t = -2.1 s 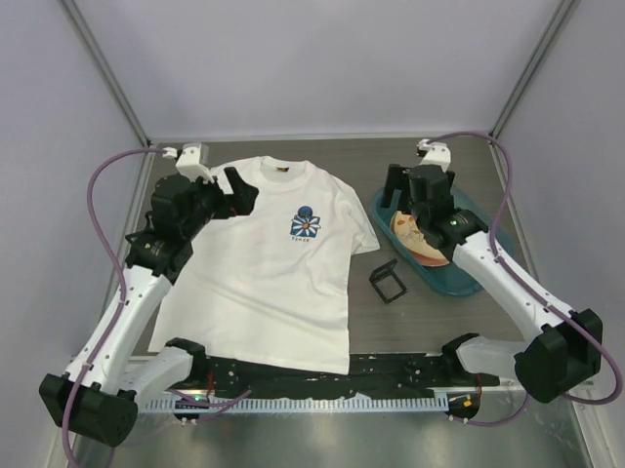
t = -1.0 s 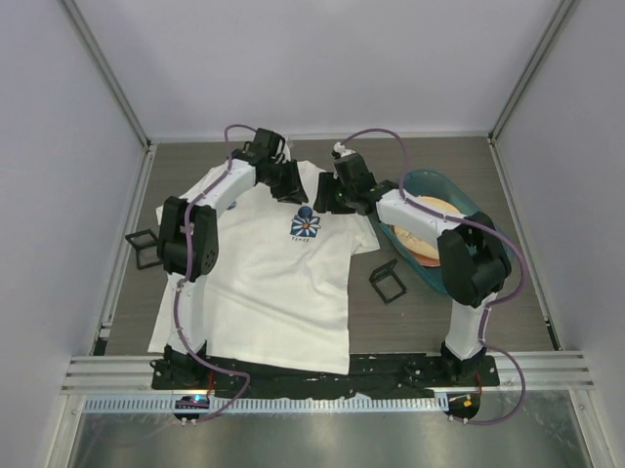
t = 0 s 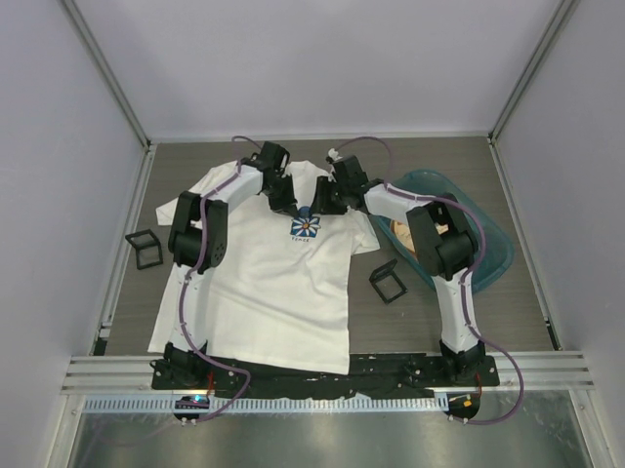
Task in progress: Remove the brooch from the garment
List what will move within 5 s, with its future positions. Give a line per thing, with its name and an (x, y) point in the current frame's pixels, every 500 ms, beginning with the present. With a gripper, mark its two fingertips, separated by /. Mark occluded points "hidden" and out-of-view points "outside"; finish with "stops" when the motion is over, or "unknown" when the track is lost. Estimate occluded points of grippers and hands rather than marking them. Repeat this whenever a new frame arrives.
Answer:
robot's left gripper: (297, 215)/(298, 215) (296, 214)/(297, 214) (295, 214)/(297, 213) (287, 208)/(298, 205) (287, 204)/(301, 198) (288, 206)/(299, 199) (287, 209)/(297, 203) (293, 211)/(298, 208) (293, 216)/(295, 215) stops
robot's right gripper: (311, 212)/(321, 212) (307, 211)/(316, 212) (303, 211)/(310, 211) (300, 208)/(306, 209) (298, 209)/(301, 210) (295, 212)/(302, 213) (303, 211)/(314, 213) (312, 211)/(320, 212) (305, 200)/(312, 201) (300, 206)/(309, 206) (299, 210)/(304, 210)

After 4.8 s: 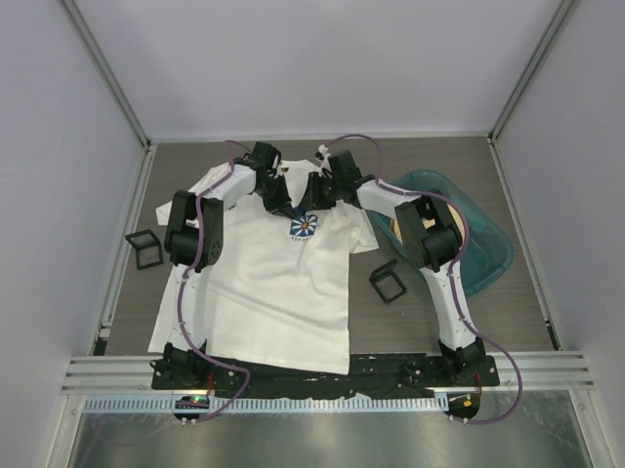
robot's left gripper: (292, 216)/(294, 215) (290, 216)/(295, 214) (283, 212)/(291, 207) (284, 213)/(292, 206) (265, 201)/(271, 192) (266, 201)/(274, 189) (288, 207)/(302, 195) (288, 214)/(296, 208) stops
robot's right gripper: (299, 208)/(305, 209) (298, 210)/(302, 211) (301, 209)/(302, 210) (305, 206)/(306, 205) (296, 215)/(297, 214) (287, 221)/(295, 215) (298, 211)/(310, 207) (301, 199)/(308, 198) (301, 208)/(305, 208) stops

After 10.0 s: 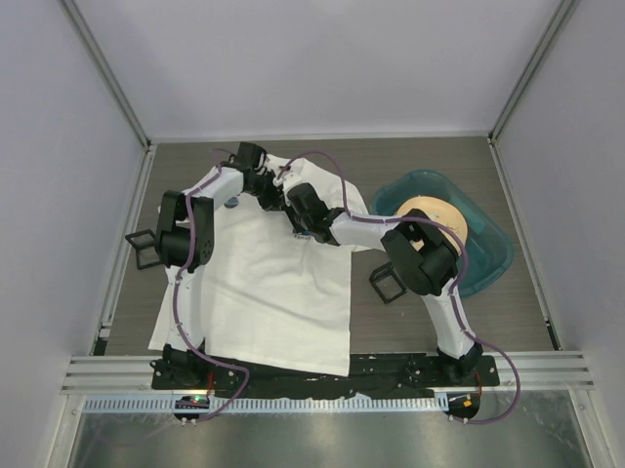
round blue brooch: hidden (294, 212) (290, 211) (294, 207) (303, 202) hidden hidden hidden hidden hidden (329, 223)
robot's left gripper: (293, 209)/(293, 209) (279, 204)/(289, 196) (276, 196)/(286, 187) (277, 196)/(286, 187) (276, 186)/(283, 178) (289, 220)/(296, 209) (303, 222)/(310, 212) (306, 224)/(313, 215) (312, 223)/(313, 222) (314, 219)/(314, 219) (327, 216)/(327, 216)
robot's right gripper: (296, 216)/(298, 215) (297, 208)/(297, 208) (296, 207)/(296, 207) (288, 214)/(288, 214) (307, 203)/(307, 203) (325, 245)/(325, 245) (322, 235)/(322, 234) (319, 231)/(319, 231) (317, 230)/(317, 230) (319, 240)/(334, 233) (343, 228)/(352, 232)

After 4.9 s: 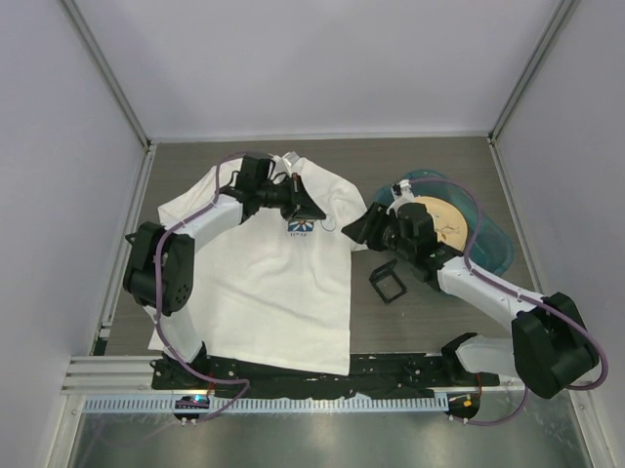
round blue brooch: (328, 223) (333, 223) (339, 222) (340, 222) (341, 222) (341, 223) stops
robot's left gripper: (325, 216)/(325, 216) (334, 215)/(334, 215) (336, 213)/(336, 213) (337, 213)/(337, 213) (337, 214)/(337, 214) (337, 214)/(337, 214) stops
robot's right gripper: (344, 229)/(354, 232) (347, 220)/(353, 227) (346, 214)/(351, 221) (345, 217)/(348, 221) (347, 215)/(350, 220) (346, 216)/(349, 221) (346, 217)/(348, 221) (343, 220)/(346, 224) (349, 216)/(353, 221) (345, 218)/(349, 223) (340, 221)/(344, 225)

